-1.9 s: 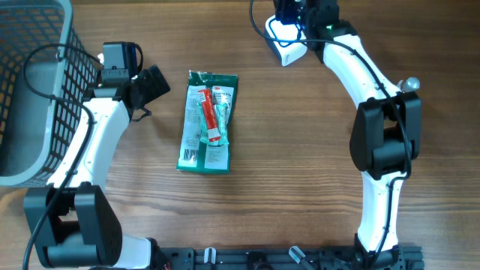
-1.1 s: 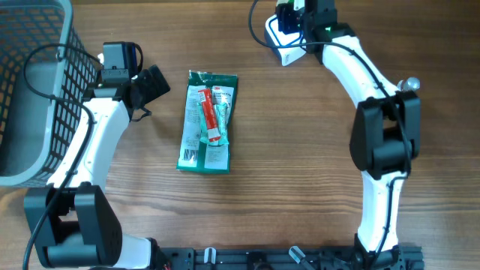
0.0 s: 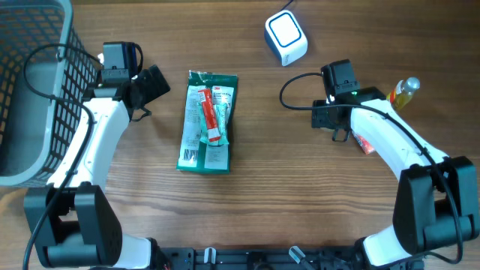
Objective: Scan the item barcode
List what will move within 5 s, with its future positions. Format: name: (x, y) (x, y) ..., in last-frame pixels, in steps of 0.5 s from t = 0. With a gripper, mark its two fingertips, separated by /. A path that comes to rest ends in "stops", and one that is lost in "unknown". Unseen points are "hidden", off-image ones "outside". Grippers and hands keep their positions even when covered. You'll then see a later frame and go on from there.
jar with green lid: hidden hidden (334, 117) (337, 119) (351, 121) (369, 124) stops
small pink carton: (368, 137) (368, 137) (368, 137) (368, 138) (375, 141) (384, 146) stops
robot's right gripper: (319, 116)/(342, 117) (321, 120)/(345, 121) (321, 81)/(341, 82) (303, 119)/(306, 119) (332, 127)/(336, 128) (307, 115)/(314, 116) (241, 130)/(250, 131) (234, 130)/(246, 130) (222, 129)/(237, 129) (216, 127)/(232, 128) (204, 122)/(233, 123)

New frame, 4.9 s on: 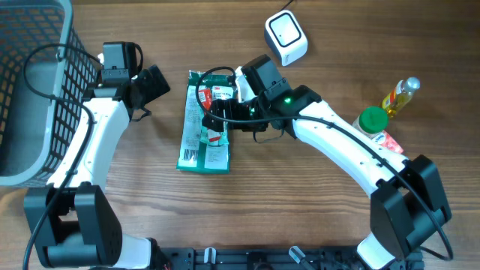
red stick packet: (209, 115) (209, 115) (209, 115) (210, 114) (214, 111) (221, 113) (220, 118) (211, 117) stops
robot's left gripper: (129, 99)/(160, 82) (129, 99)/(160, 82) (129, 99)/(160, 82) (129, 99)/(160, 82) (129, 99)/(160, 82) (129, 99)/(160, 81) (156, 100)/(184, 84) (197, 100)/(207, 93) (206, 98)/(206, 98) stops
robot's right gripper: (204, 122)/(233, 123) (210, 120)/(224, 120) (206, 128)/(220, 128) (207, 131)/(221, 132) (215, 133)/(216, 133) (227, 140)/(227, 140) (230, 139)/(231, 139) (219, 137)/(219, 136) (218, 137)/(218, 137) (214, 138)/(221, 134) (223, 127)/(231, 124)

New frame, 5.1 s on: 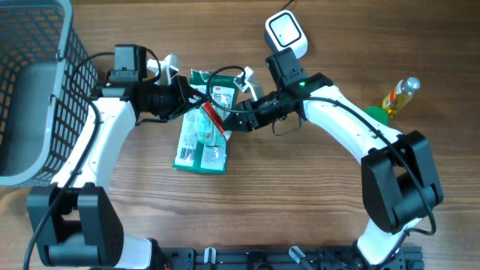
red stick packet: (213, 118) (197, 91) (198, 92) (198, 92) (200, 94) (208, 110) (225, 141) (236, 151) (241, 133) (260, 110) hidden
robot's left gripper: (205, 99)/(205, 99) (182, 76)/(182, 76) (183, 77)/(183, 77) (183, 77)/(183, 77) (183, 79)/(182, 73) (155, 83)/(164, 62) (139, 91)/(155, 67) stops
robot's right gripper: (224, 126)/(233, 124) (236, 101)/(240, 103) (223, 108)/(222, 108) (218, 110)/(217, 110) (215, 108)/(215, 108) (225, 129)/(225, 129) (243, 158)/(243, 158) (257, 165)/(257, 165) (255, 154)/(255, 153) (278, 103)/(279, 103) (294, 42)/(295, 41)

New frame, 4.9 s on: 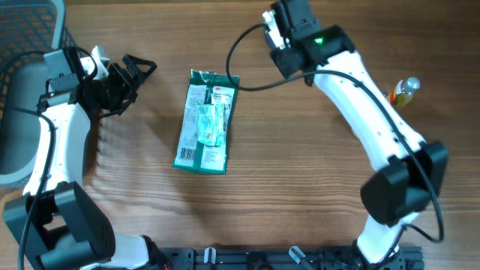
red stick packet: hidden hidden hidden hidden hidden (315, 125) (318, 125) (328, 123) (333, 117) (344, 114) (344, 114)
robot's right gripper: (293, 49)/(294, 49) (296, 48)/(296, 48) (293, 58)/(293, 58) (297, 62)/(297, 62) (310, 133)/(311, 133) (312, 129)/(324, 130) (301, 121)/(302, 121) (329, 131)/(330, 131) (308, 110)/(308, 110) (327, 114)/(329, 115) (238, 111)/(268, 112)

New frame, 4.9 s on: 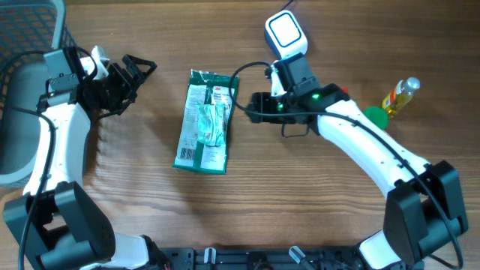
robot's left gripper: (138, 91)/(154, 67) (138, 91)/(154, 67) (153, 102)/(155, 100) (189, 134)/(201, 129) (198, 142)/(208, 137) (202, 138)/(210, 134) (207, 136)/(207, 136) (206, 129)/(206, 129) (213, 125)/(213, 125) (201, 127)/(202, 126) (202, 126)/(203, 125)
robot's right gripper: (249, 110)/(270, 111) (237, 113)/(268, 116) (237, 112)/(268, 116) (238, 111)/(269, 116) (238, 111)/(269, 116) (237, 110)/(268, 115) (237, 110)/(268, 115) (243, 106)/(263, 112) (238, 110)/(258, 116) (222, 111)/(242, 112) (217, 119)/(228, 120)

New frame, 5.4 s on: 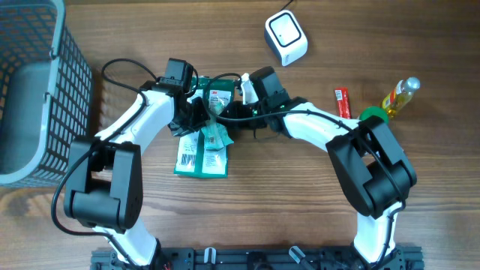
small teal packet: (215, 128) (222, 124) (253, 131) (246, 131) (248, 132) (256, 133) (259, 130) stops
robot's left gripper: (202, 126)/(203, 125) (202, 125)/(203, 125) (196, 126)/(197, 125) (188, 125)/(191, 124) (194, 118)/(194, 118) (209, 118)/(209, 118) (228, 131)/(228, 131) (233, 136)/(233, 136) (239, 143)/(239, 143) (245, 135)/(245, 135) (245, 130)/(245, 130)
robot's right gripper: (218, 120)/(226, 121) (222, 123)/(223, 123) (258, 130)/(260, 131) (258, 119)/(281, 129) (250, 119)/(251, 119) (272, 125)/(273, 125) (273, 121)/(273, 121) (277, 123)/(277, 123) (276, 124)/(276, 124) stops

